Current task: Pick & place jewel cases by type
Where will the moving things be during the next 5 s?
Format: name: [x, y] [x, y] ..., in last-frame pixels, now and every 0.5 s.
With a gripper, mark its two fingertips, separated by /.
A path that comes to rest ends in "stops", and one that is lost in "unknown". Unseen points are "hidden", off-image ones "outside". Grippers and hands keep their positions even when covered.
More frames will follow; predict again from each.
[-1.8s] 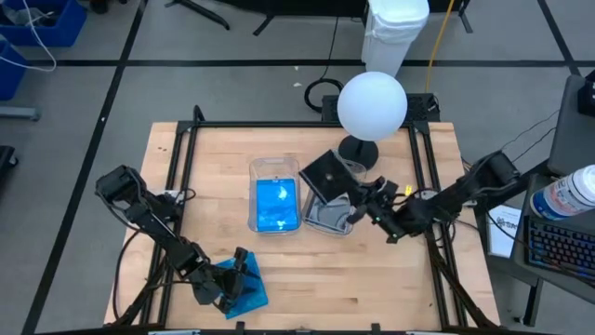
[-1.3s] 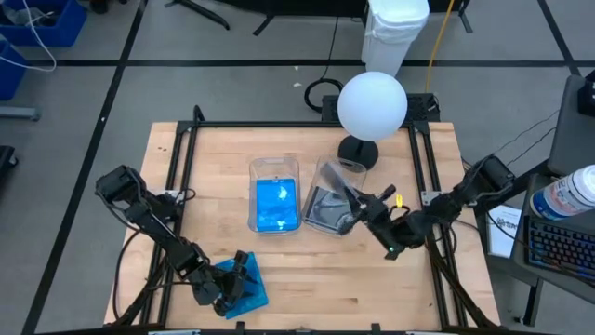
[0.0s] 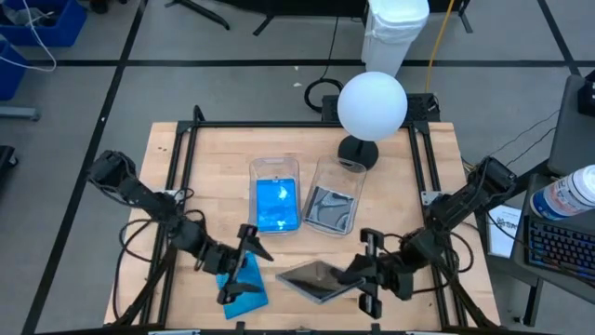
black jewel case: [319, 280] [308, 270] [300, 261] [302, 253] [302, 247] [300, 243] [303, 238] [313, 229] [322, 220] [330, 210] [335, 197]
robot's left gripper: [272, 260]/[263, 292] [283, 249]/[280, 275] [289, 250]/[288, 257] [288, 248]/[288, 250] [291, 241]/[291, 243] [294, 237]/[294, 238] [295, 237]/[295, 238] [293, 242]/[293, 245] [269, 238]/[273, 257] [259, 272]/[257, 286] [261, 275]/[258, 286]
robot's right gripper: [341, 281]/[341, 281] [324, 267]/[324, 267] [319, 262]/[319, 262] [318, 253]/[319, 249] [334, 241]/[340, 229] [314, 246]/[317, 233] [306, 246]/[307, 238] [306, 248]/[306, 247] [308, 243]/[308, 243] [314, 214]/[314, 214] [341, 190]/[341, 190]

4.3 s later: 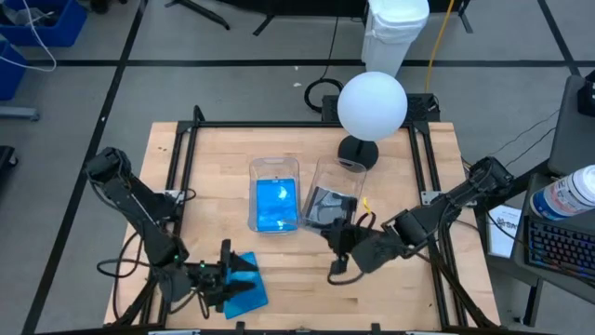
black jewel case: [328, 215] [333, 202] [337, 190] [334, 195] [331, 202] [330, 206] stops
robot's left gripper: [260, 268]/[259, 284] [259, 276]/[257, 287] [263, 271]/[261, 282] [262, 273]/[259, 284] [258, 276]/[255, 287] [255, 280]/[252, 290] [255, 279]/[252, 290] [255, 279]/[252, 290] [256, 277]/[254, 288] [258, 277]/[254, 289] [257, 268]/[254, 278]
robot's right gripper: [312, 227]/[312, 226] [329, 199]/[329, 199] [345, 178]/[345, 178] [338, 184]/[338, 184] [334, 193]/[334, 193] [336, 192]/[337, 192] [332, 199]/[336, 198] [334, 192]/[342, 187] [336, 193]/[344, 186] [345, 205]/[346, 200] [344, 241]/[344, 241]

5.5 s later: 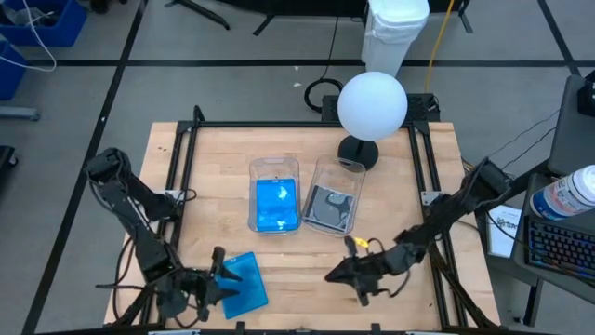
blue jewel case: [241, 285] [241, 285] [241, 285] [242, 283] [244, 281] [248, 278] [255, 274] [253, 278] [241, 292] [239, 294] [245, 287]
robot's left gripper: [245, 281]/[242, 292] [226, 294]/[222, 306] [226, 299]/[218, 311] [231, 289]/[223, 299] [229, 285]/[220, 294] [241, 279]/[231, 286] [260, 273]/[250, 280] [259, 272]/[252, 279] [245, 289]/[244, 289] [241, 304]/[241, 303] [252, 289]/[252, 287]
robot's right gripper: [325, 278]/[325, 278] [299, 283]/[299, 283] [278, 283]/[278, 283] [281, 281]/[281, 281] [281, 276]/[281, 276] [285, 266]/[285, 266] [281, 271]/[281, 271] [280, 272]/[280, 272] [270, 277]/[270, 277] [269, 279]/[266, 270] [267, 272]/[264, 261]

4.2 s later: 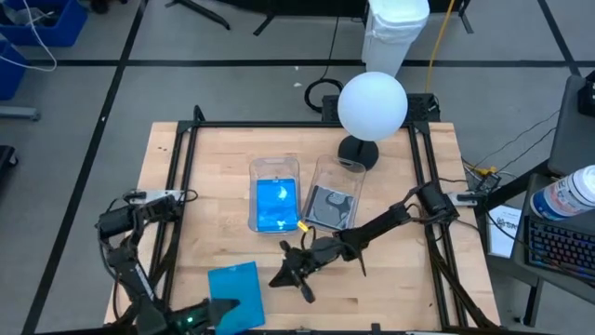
blue jewel case: [236, 298] [241, 291] [247, 284] [251, 278] [252, 275] [258, 244] [267, 193] [272, 187] [276, 194] [275, 200] [276, 204]
robot's left gripper: [242, 300]/[242, 300] [246, 298]/[246, 297] [257, 283]/[256, 283] [259, 280]/[259, 279] [243, 299]/[243, 294] [222, 317]/[224, 320] [235, 301]/[235, 302] [235, 301]/[235, 302] [233, 302]/[233, 303] [229, 306]/[229, 307] [230, 306]/[230, 306]
robot's right gripper: [268, 284]/[268, 284] [267, 272]/[265, 261] [268, 272]/[265, 264] [266, 268]/[266, 266] [266, 266]/[265, 264] [275, 213]/[275, 211] [283, 173]/[284, 172] [279, 186]/[280, 185] [285, 188]/[286, 187] [280, 194]/[283, 192] [280, 201]/[286, 195]

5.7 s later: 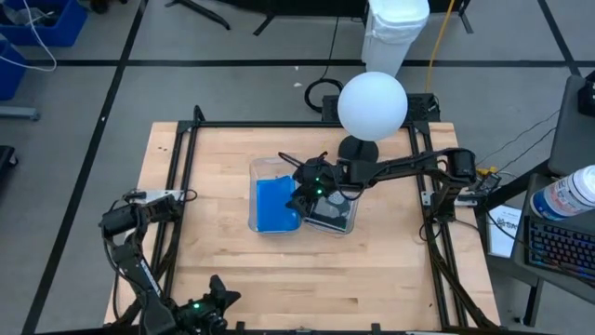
robot's left gripper: [241, 294]/[241, 294] [245, 294]/[245, 294] [263, 269]/[263, 269] [274, 232]/[274, 232] [239, 188]/[239, 188] [224, 205]/[224, 205] [236, 203]/[236, 203] stops
robot's right gripper: [284, 204]/[289, 195] [286, 203]/[292, 193] [297, 202]/[299, 190] [324, 187]/[324, 187] [354, 186]/[354, 186] [365, 196]/[365, 196] [371, 193]/[371, 193] [368, 198]/[368, 198] [368, 199]/[368, 199] [367, 201]/[367, 201] [370, 196]/[370, 196]

